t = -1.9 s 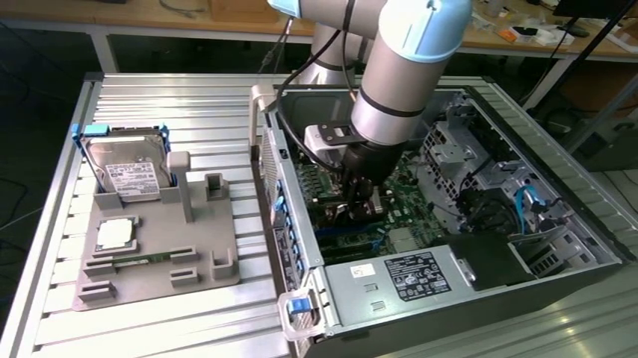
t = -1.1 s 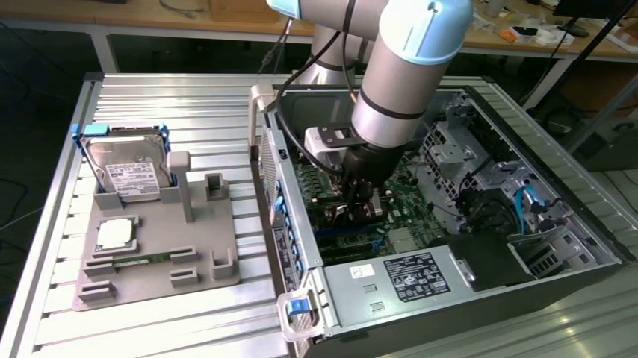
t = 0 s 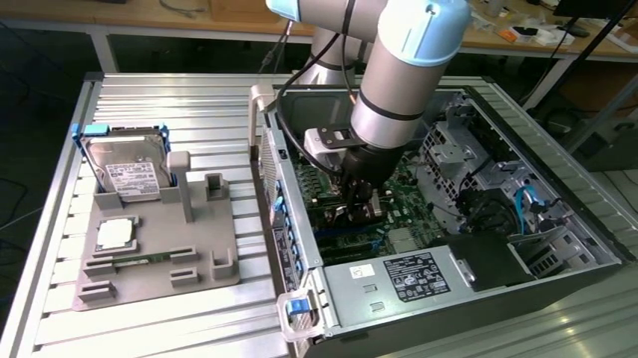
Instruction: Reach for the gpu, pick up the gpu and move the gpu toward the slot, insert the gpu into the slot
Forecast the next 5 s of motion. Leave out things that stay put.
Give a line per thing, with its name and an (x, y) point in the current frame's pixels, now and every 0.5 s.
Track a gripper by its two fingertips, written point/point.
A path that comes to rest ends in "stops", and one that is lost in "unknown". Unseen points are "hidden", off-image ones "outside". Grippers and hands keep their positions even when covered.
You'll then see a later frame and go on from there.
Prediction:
graphics card: (345, 219) (345, 219) (346, 218) (347, 215) (352, 213) (359, 213) (362, 212) stops
black robot gripper: (353, 217)/(352, 211) (353, 217)/(352, 211) (354, 216)/(353, 210) (355, 213)/(354, 207) (360, 211)/(359, 205) (367, 210)/(366, 204) (370, 209)/(369, 203) stops

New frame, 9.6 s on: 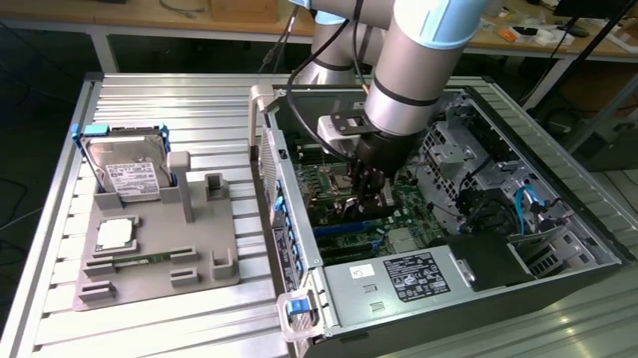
graphics card: (356, 206) (355, 206) (353, 207) (352, 207) (351, 208) (349, 209) (348, 210) stops
black robot gripper: (364, 203)/(363, 197) (363, 203)/(362, 197) (361, 204)/(360, 198) (360, 204)/(359, 198) (359, 205)/(358, 199) (357, 206)/(356, 200) (356, 207)/(355, 201) stops

